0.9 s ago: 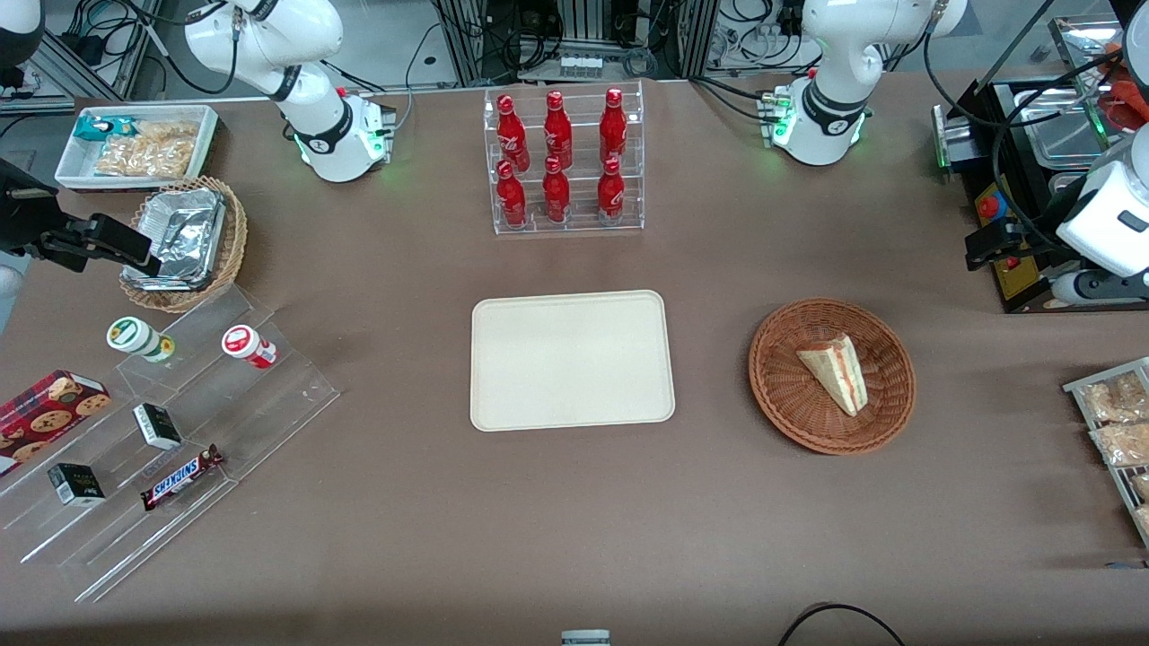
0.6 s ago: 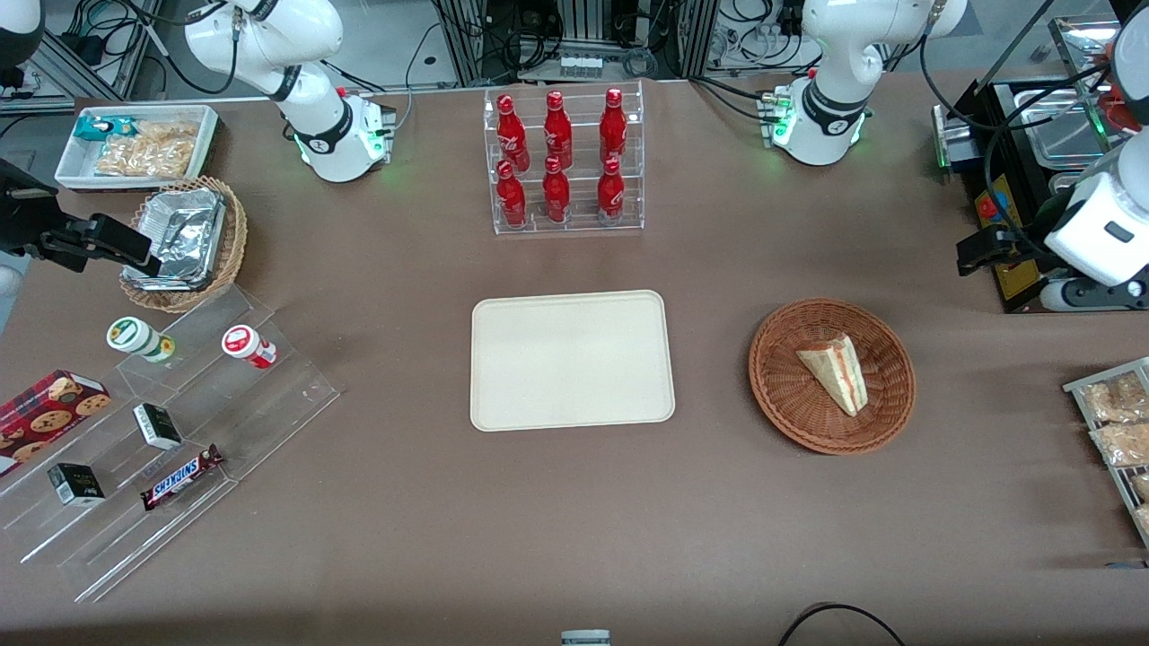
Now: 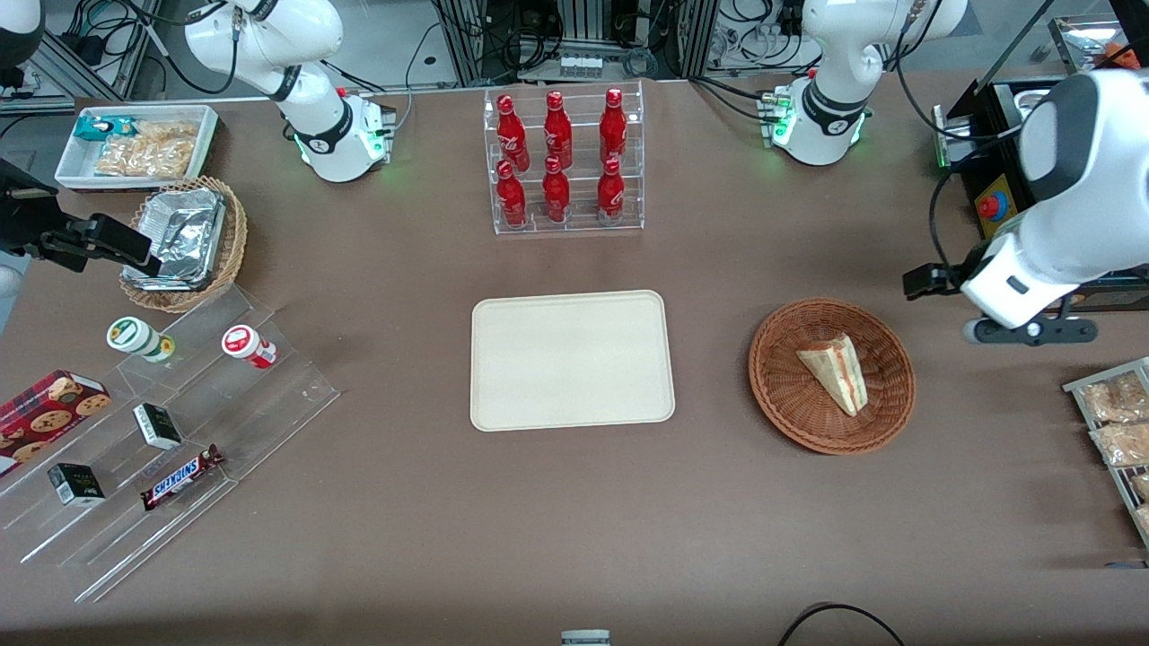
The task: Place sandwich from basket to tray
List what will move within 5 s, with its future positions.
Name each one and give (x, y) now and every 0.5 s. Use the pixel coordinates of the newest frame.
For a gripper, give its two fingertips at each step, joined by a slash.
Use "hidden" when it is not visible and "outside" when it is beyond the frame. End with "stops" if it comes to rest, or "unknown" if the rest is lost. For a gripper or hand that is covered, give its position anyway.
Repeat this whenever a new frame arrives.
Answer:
wrapped triangular sandwich: (835, 373) (835, 373) (835, 373) (835, 373) (835, 373) (835, 373) (835, 373) (839, 367) (788, 360) (718, 353) (630, 350)
gripper: (911, 294)/(976, 293) (870, 319)/(928, 320) (849, 336)/(899, 323) (837, 358)/(875, 329) (830, 369)/(863, 336) (811, 372)/(843, 341) (812, 373)/(843, 344) (825, 358)/(835, 350) (807, 335)/(816, 331) (714, 326)/(722, 324) (622, 326)/(630, 324)

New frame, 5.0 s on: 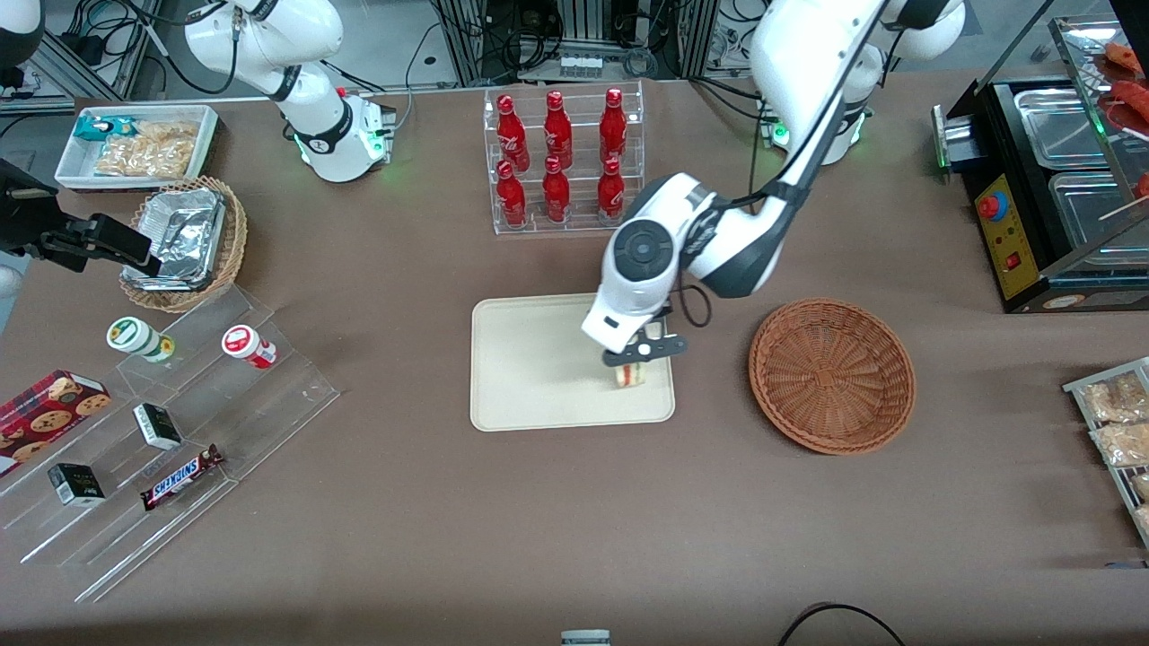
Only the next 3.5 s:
wrapped triangular sandwich: (628, 350) (586, 352) (580, 353) stops
gripper: (621, 326)/(629, 324) (579, 332)/(587, 330) (568, 332)/(576, 330) (560, 336)/(579, 332) (556, 334)/(607, 324) (606, 339)/(660, 325) (692, 325)/(750, 316) (797, 284)/(861, 276)

